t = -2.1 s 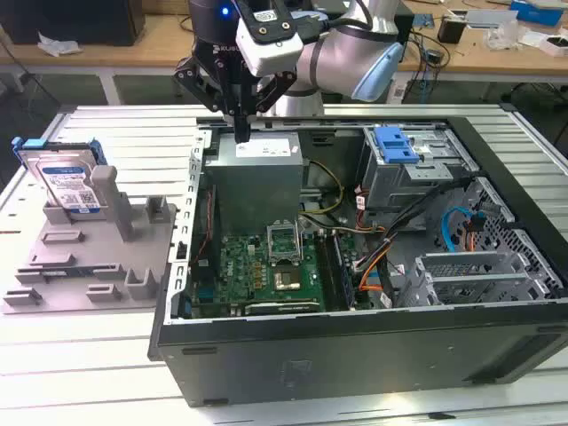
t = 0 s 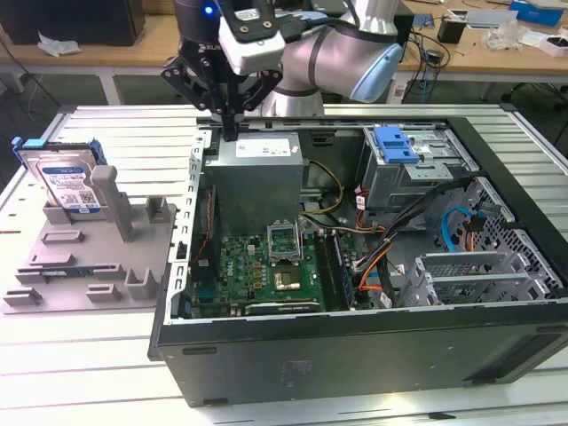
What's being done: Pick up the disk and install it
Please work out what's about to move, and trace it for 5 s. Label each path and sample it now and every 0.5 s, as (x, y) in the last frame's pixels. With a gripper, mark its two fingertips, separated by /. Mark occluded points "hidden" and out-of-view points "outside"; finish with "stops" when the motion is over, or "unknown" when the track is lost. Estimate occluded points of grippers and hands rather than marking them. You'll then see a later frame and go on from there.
gripper: (232, 135)/(232, 135) (216, 133)/(215, 133) (202, 131)/(201, 131) (185, 128)/(184, 128) (172, 126)/(172, 126) (159, 125)/(158, 125) (146, 123)/(146, 123) (132, 121)/(132, 121) (120, 119)/(120, 119) (110, 116)/(109, 116) (94, 113)/(93, 113)

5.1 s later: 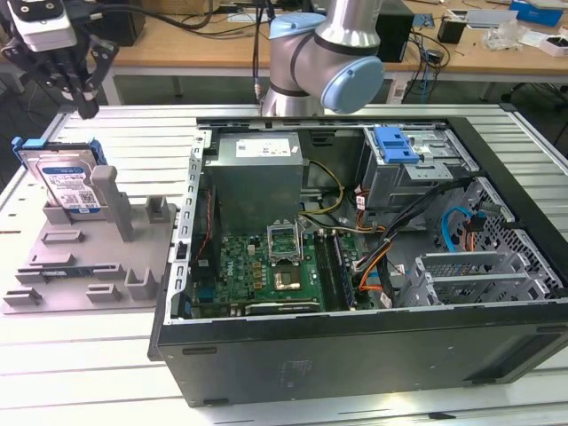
gripper: (91, 113)/(91, 112) (78, 110)/(78, 110) (68, 107)/(67, 107) (67, 107)/(67, 107) (67, 107)/(66, 107) (66, 107)/(66, 107) (65, 107)/(65, 107) (64, 108)/(64, 108) (63, 108)/(63, 108) (63, 108)/(62, 108) (65, 107)/(58, 109)

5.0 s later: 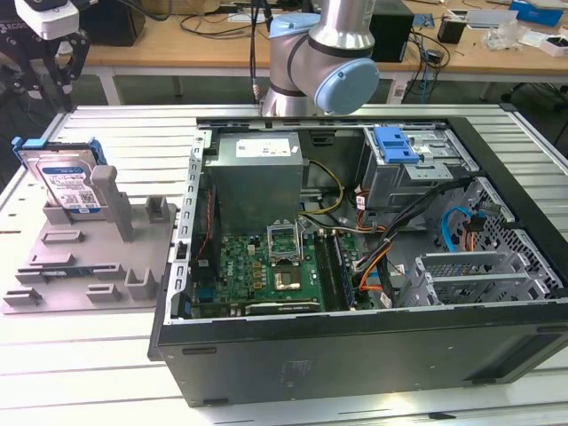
gripper: (65, 107)/(58, 109) (76, 104)/(44, 111) (76, 103)/(42, 112) (75, 102)/(41, 112) (73, 102)/(41, 113) (72, 102)/(41, 114) (70, 102)/(41, 116) (69, 102)/(42, 117) (67, 103)/(44, 119) stops

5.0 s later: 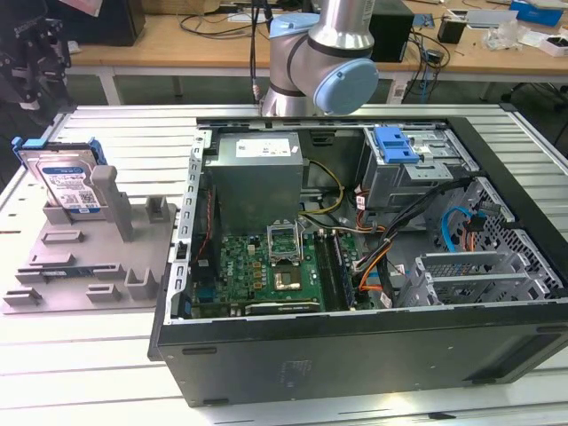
gripper: (64, 104)/(47, 121) (62, 104)/(49, 121) (61, 104)/(50, 122) (59, 105)/(47, 122) (53, 105)/(40, 122) (46, 106)/(34, 123) (43, 108)/(29, 125) (41, 111)/(28, 128) (41, 114)/(28, 132) (42, 117)/(29, 134) (43, 120)/(30, 137)

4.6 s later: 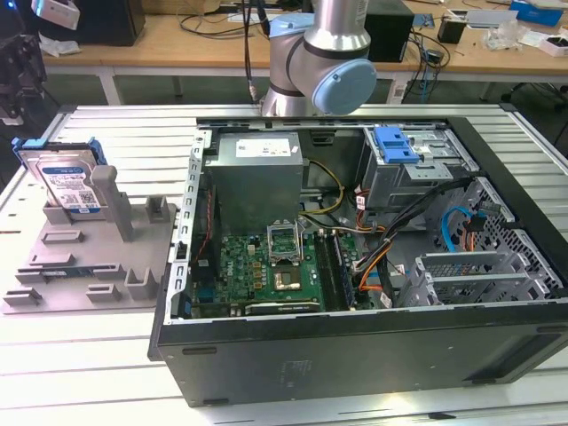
gripper: (43, 117)/(29, 135) (43, 120)/(30, 138) (42, 123)/(29, 141) (43, 126)/(30, 144) (43, 129)/(30, 147) (44, 132)/(32, 150) (46, 135)/(33, 153) (47, 137)/(34, 155) (48, 140)/(36, 158) (49, 142)/(37, 160) (50, 144)/(38, 162)

